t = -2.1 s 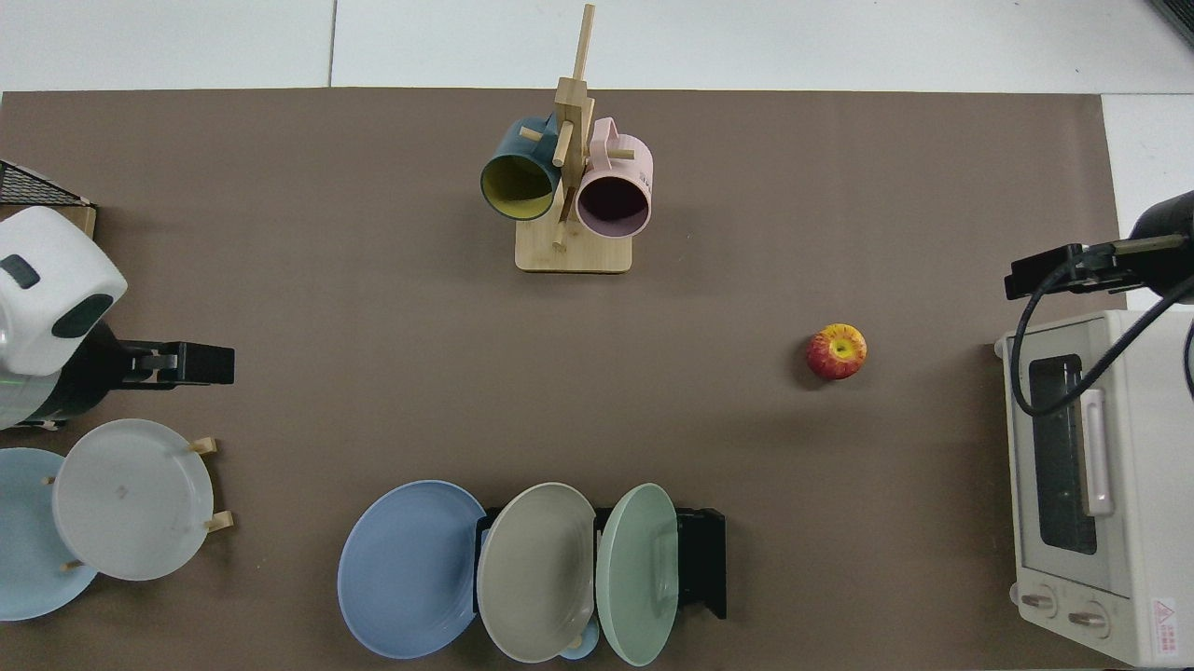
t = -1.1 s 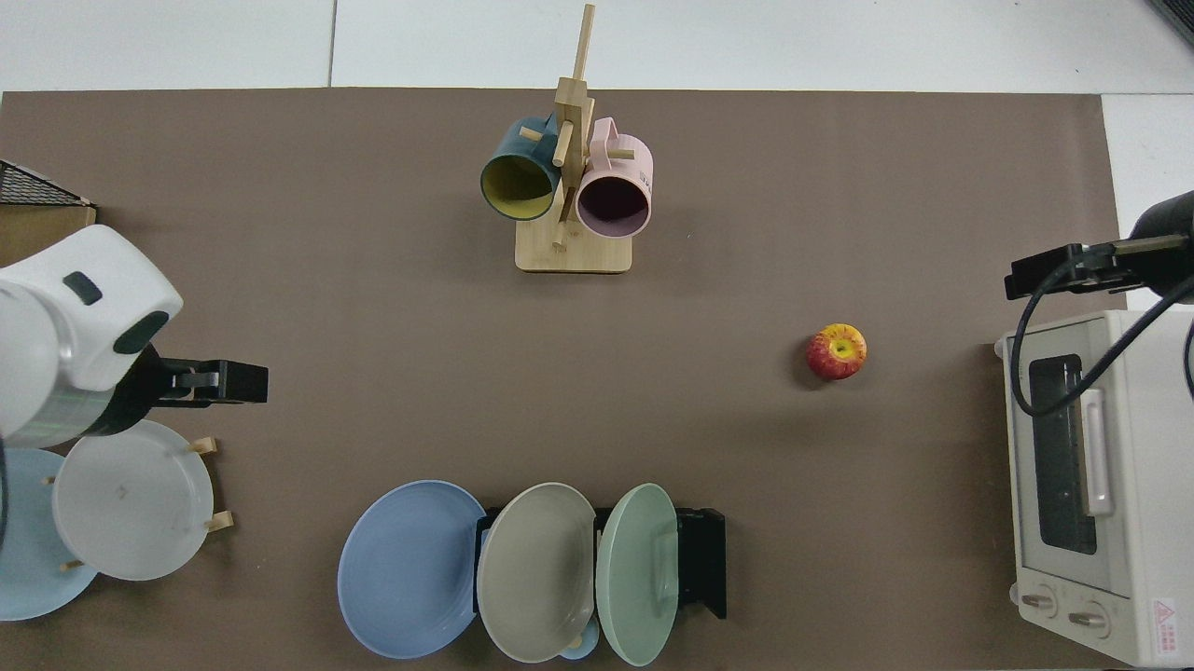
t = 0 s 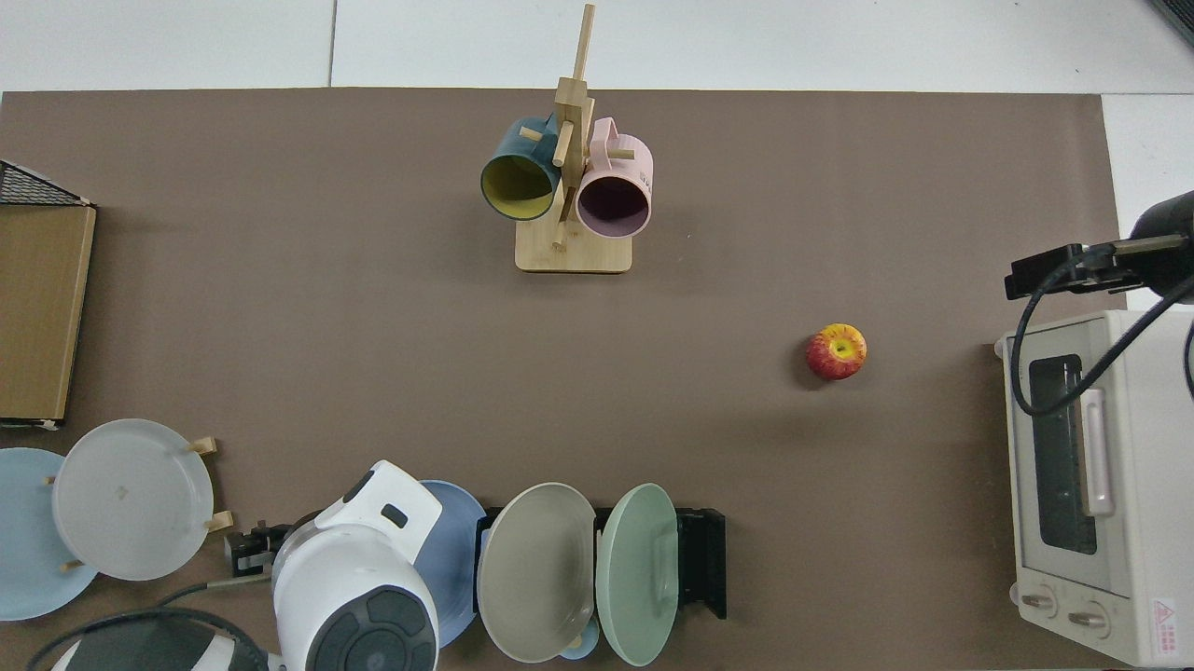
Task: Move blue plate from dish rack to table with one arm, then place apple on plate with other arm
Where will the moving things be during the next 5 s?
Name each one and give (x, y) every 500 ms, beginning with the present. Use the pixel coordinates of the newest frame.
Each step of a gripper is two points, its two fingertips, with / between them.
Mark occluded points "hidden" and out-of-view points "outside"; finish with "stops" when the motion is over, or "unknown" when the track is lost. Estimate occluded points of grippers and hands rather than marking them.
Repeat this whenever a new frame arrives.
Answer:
blue plate: (412, 568) (412, 568) (414, 567) (405, 547) (402, 491) (468, 397) (574, 398) (589, 402) stops
red and yellow apple: (836, 350) (836, 350) (836, 350) (836, 350) (836, 350) (836, 350) (836, 350) (836, 350) (836, 350) hidden (862, 323)
robot's left gripper: (357, 515)/(265, 531) (377, 527)/(294, 540) (365, 557)/(335, 558) (340, 552)/(330, 553) (310, 527)/(304, 528) (389, 398)/(383, 400) (505, 411)/(501, 412) (519, 409)/(513, 411) (504, 391)/(437, 406) (359, 362)/(269, 373) (237, 345)/(138, 352)
robot's right gripper: (1107, 283)/(1013, 289) (1107, 283)/(1013, 289) (1107, 283)/(1013, 289) (1107, 284)/(1013, 289) (1106, 283)/(1013, 289) (980, 303)/(898, 305) (903, 328)/(832, 328) (874, 338)/(808, 337) (861, 350)/(797, 350) (853, 353)/(804, 354) (883, 323)/(830, 323)

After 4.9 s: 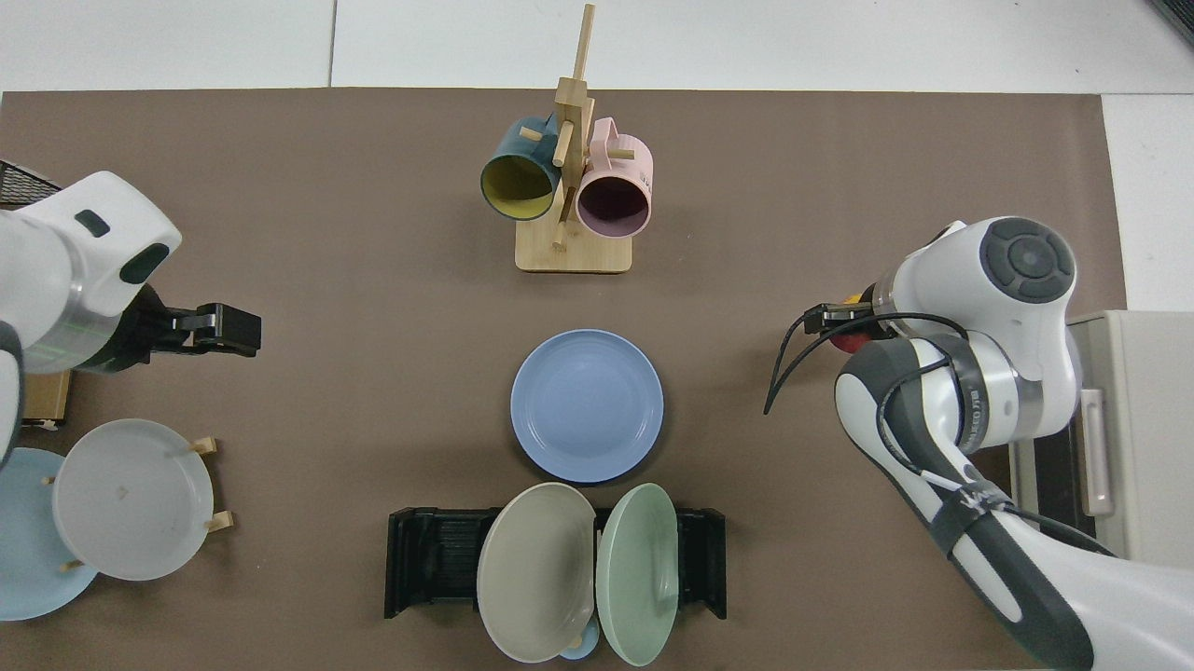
red and yellow apple: (856, 324) (893, 315) (846, 313) (707, 320) hidden hidden hidden hidden (586, 408) stops
robot's right gripper: (876, 328)/(824, 328) (909, 322)/(852, 321) (862, 320)/(803, 319) (734, 329)/(674, 320) (643, 356)/(587, 344) (619, 385)/(570, 370) (617, 407)/(569, 390) (618, 418)/(556, 395) (625, 381)/(555, 355) (795, 296)/(714, 286) (987, 247)/(907, 252)

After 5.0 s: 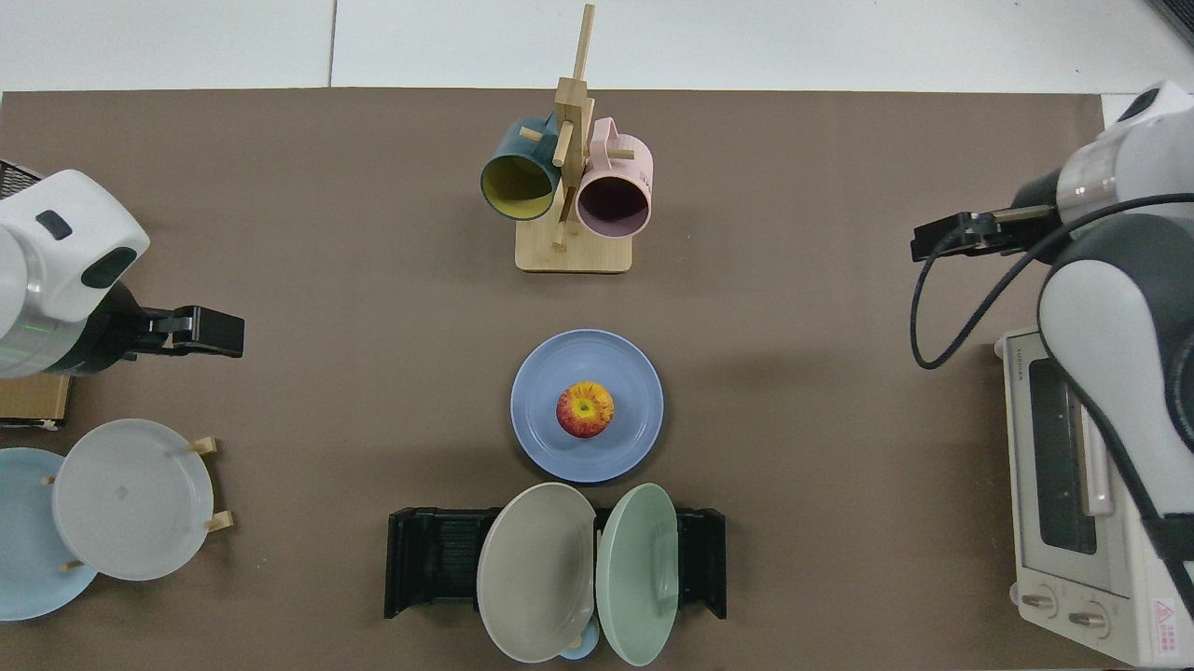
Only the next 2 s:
robot's right gripper: (1001, 247)/(921, 253) (1094, 292)/(1004, 302) (1112, 308)/(1019, 319) (1125, 305)/(1030, 316) (1114, 308)/(1020, 314)

